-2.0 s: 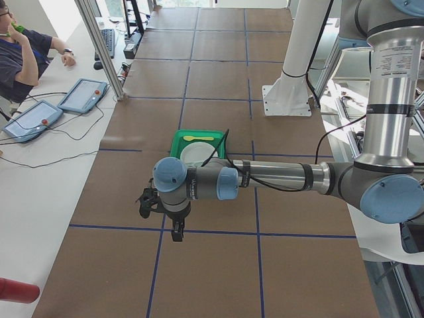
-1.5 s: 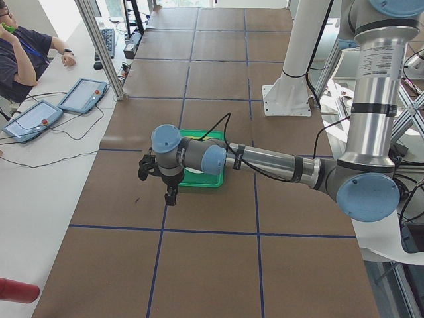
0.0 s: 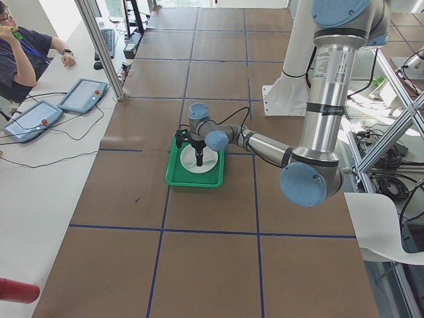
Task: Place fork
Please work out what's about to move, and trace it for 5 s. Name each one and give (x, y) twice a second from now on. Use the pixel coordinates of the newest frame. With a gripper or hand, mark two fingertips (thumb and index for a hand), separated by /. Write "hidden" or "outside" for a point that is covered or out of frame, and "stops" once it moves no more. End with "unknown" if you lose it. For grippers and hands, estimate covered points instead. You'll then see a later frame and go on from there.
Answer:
pale plastic fork: (199, 162) (199, 162) (199, 162) (200, 161) (201, 158) (202, 155) (202, 158) (200, 167) (198, 173) (197, 176) (196, 177)
black robot gripper: (199, 166)/(199, 162) (200, 170)/(200, 166) (200, 170)/(200, 167) (200, 168)/(200, 165) (201, 163)/(201, 161) (202, 159)/(202, 157) (202, 161)/(202, 158) (200, 170)/(200, 167) (199, 176)/(199, 173) (198, 179)/(198, 176) (197, 180)/(198, 177)
human hand on the left: (12, 27)/(15, 29) (12, 27)/(17, 30) (13, 28)/(18, 31) stops

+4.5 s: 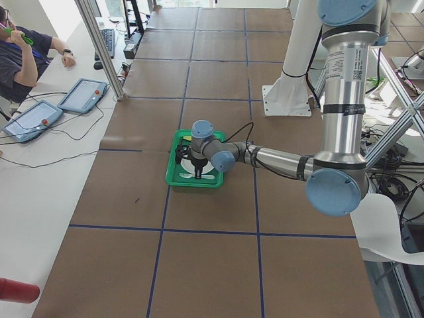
black robot gripper: (198, 179)/(198, 176) (197, 180)/(198, 177) (197, 179)/(197, 176) (197, 178)/(197, 176) (197, 178)/(197, 176) (197, 176)/(197, 173) (197, 172)/(197, 169) (197, 169)/(197, 166) (177, 171)/(179, 167) (170, 187)/(172, 183) (177, 227)/(179, 223)
human hand on the left: (16, 30)/(23, 34) (14, 29)/(20, 33) (11, 28)/(17, 31) (11, 29)/(17, 32) (12, 30)/(18, 33) (11, 30)/(17, 33) (11, 29)/(17, 32) stops

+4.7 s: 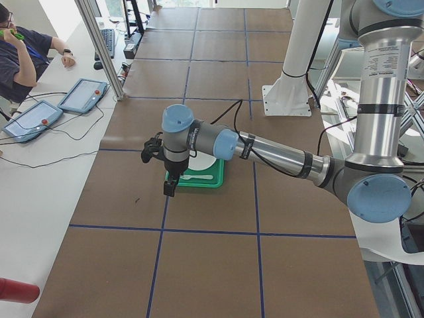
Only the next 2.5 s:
black robot gripper: (168, 196)/(170, 192) (180, 237)/(182, 233) (181, 238)/(183, 234) stops

